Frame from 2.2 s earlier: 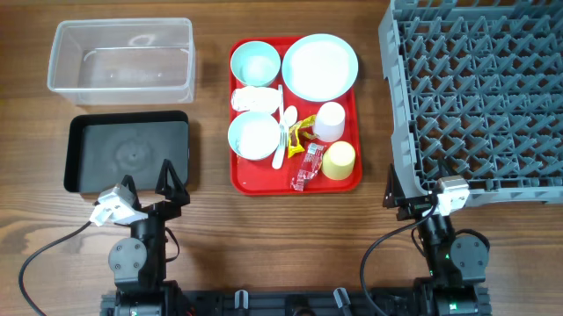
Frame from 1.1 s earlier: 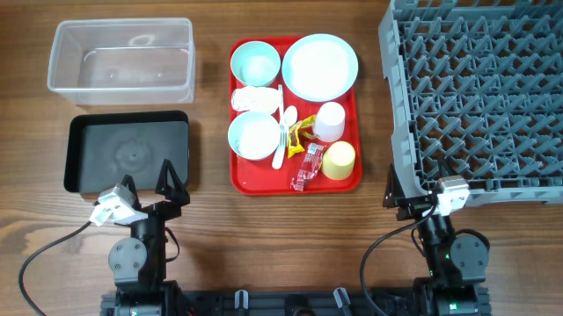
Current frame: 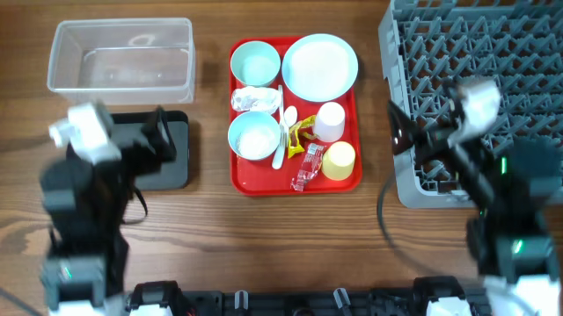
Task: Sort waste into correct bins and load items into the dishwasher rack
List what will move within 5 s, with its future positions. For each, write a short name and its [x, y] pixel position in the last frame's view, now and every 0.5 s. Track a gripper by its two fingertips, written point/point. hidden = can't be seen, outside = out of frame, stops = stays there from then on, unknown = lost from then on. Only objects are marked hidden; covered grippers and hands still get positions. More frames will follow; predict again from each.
crumpled white napkin: [255, 99] [255, 99] [255, 100] [255, 101] [252, 85] [202, 69] [132, 83] stops
robot's left gripper: [109, 117]/[160, 104] [198, 47]/[244, 50] [243, 90]/[279, 92] [245, 94]/[272, 95] [258, 94]/[259, 94] [149, 34]/[150, 33] [129, 55]/[170, 42] [248, 129]/[281, 137] [294, 178]/[321, 189] [299, 173]/[309, 177] [291, 148]/[291, 148]
robot's right gripper: [387, 99]/[439, 79] [372, 67]/[416, 59] [367, 74]/[408, 72] [367, 74]/[408, 72] [367, 74]/[408, 72] [367, 74]/[408, 72] [367, 74]/[408, 72] [366, 78]/[406, 78] [364, 82]/[401, 83] stops

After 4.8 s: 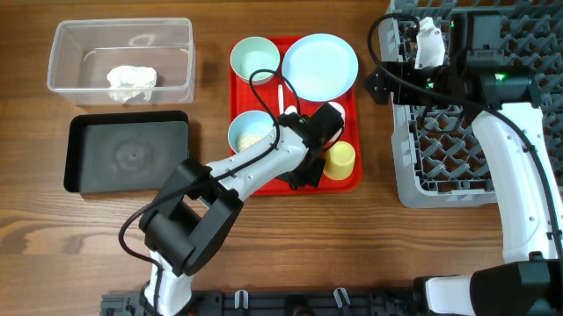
yellow wrapper: hidden [299, 133] [299, 133] [299, 133] [284, 118] [258, 95] hidden hidden hidden hidden [143, 53]
robot's left gripper: [299, 180]/[299, 180] [187, 51]/[187, 51] [143, 52]/[184, 41] [274, 95]/[307, 111] [291, 120]/[308, 130] [294, 101]/[294, 101] [129, 27]/[148, 24] [172, 63]/[209, 59] [266, 122]/[294, 133] [266, 142]/[283, 147] [275, 145]/[275, 145]

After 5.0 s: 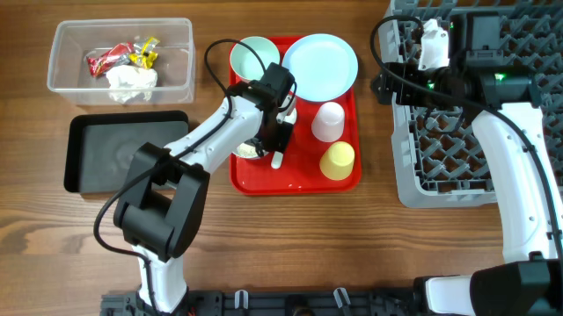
light blue bowl: [252, 134] [207, 132] [134, 140] [129, 141] [142, 140] [147, 133] [150, 127] [176, 113] [313, 63] [431, 58] [446, 78]
white rice: [252, 144] [205, 142] [128, 149] [124, 156] [133, 162] [141, 160] [148, 158] stops
robot's left gripper: [275, 145]/[275, 145] [249, 127]/[249, 127] [156, 122]/[156, 122] [141, 130]/[141, 129] [150, 133]/[150, 133] [151, 122]/[151, 122] [148, 118]/[148, 118] [160, 110]/[160, 110] [323, 80]/[323, 80] [447, 41]/[447, 41] [468, 72]/[468, 72]
robot's right gripper: [372, 84]/[410, 87] [372, 83]/[410, 86] [372, 82]/[411, 85] [372, 83]/[410, 86] [372, 83]/[410, 87] [372, 84]/[410, 88] [372, 84]/[410, 88] [371, 84]/[412, 88] [548, 65]/outside outside outside

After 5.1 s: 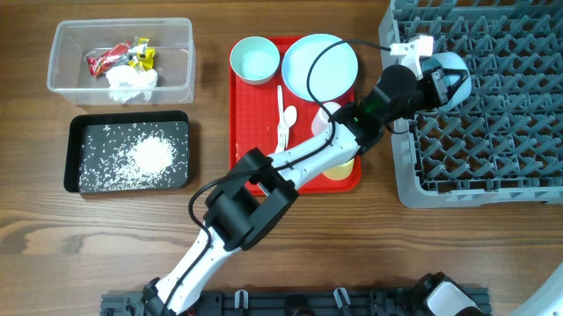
light blue bowl: [448, 81] [454, 84] [456, 88] [452, 99] [443, 106] [427, 116] stops
robot's left gripper: [467, 73]/[467, 73] [471, 79]/[471, 79] [471, 84]/[471, 84] [467, 98]/[467, 98] [450, 88]/[465, 88] [418, 47]/[436, 49] [388, 62]/[413, 58] [242, 62]/[286, 65] [260, 63]/[298, 78] [254, 59]/[279, 67] [256, 67]/[276, 74]
robot's right gripper: outside outside outside outside outside outside outside outside [543, 75]/outside stops

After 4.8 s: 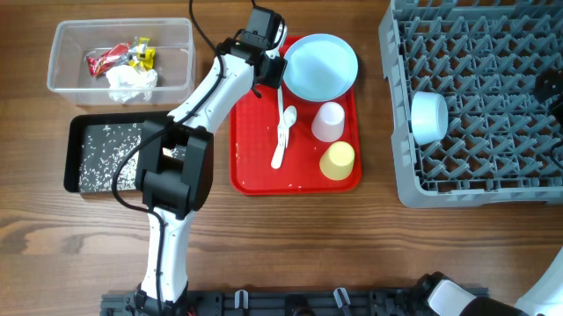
pale green bowl: hidden hidden hidden [384, 11] [414, 39] [432, 52] [428, 43] [443, 46] [448, 68] [459, 66] [464, 66]
robot's left gripper: [256, 65]/[277, 73] [257, 74]/[275, 81] [271, 70]/[271, 70] outside [433, 47]/[433, 47] [459, 52]/[459, 52] [440, 44]/[440, 44] [454, 45]/[454, 45] [451, 39]/[458, 39] [425, 42]/[440, 45] outside
robot's right gripper: [542, 75]/outside [541, 75]/outside [539, 76]/outside [540, 76]/outside [541, 76]/outside [539, 78]/outside [539, 79]/outside [539, 79]/outside [539, 79]/outside [539, 78]/outside [413, 41]/[455, 49]

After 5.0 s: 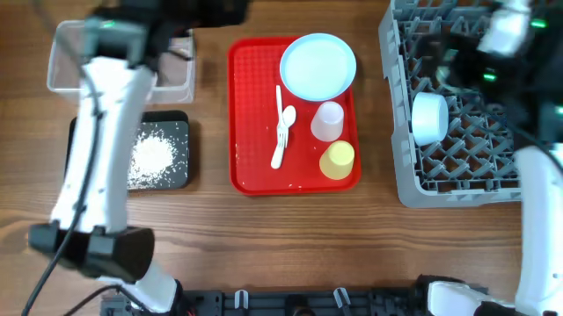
light blue plate: [318, 67] [318, 67] [318, 67] [318, 67] [318, 67] [311, 74] [314, 57] [364, 18] hidden [542, 27] [530, 31]
white plastic fork: [281, 118] [281, 118] [281, 118] [281, 118] [281, 118] [274, 134] [269, 142] stops
white plastic spoon: [283, 137] [283, 137] [283, 137] [283, 137] [283, 137] [275, 149] [269, 156] stops
robot's left gripper: outside [99, 45]/[147, 27] stops
robot's right gripper: [413, 41]/[455, 49] [315, 69]/[354, 75] [338, 65]/[361, 73] [342, 81]/[356, 86] [342, 81]/[352, 85] [342, 88]/[342, 88] [344, 75]/[344, 75] [399, 4]/[399, 4] outside outside outside

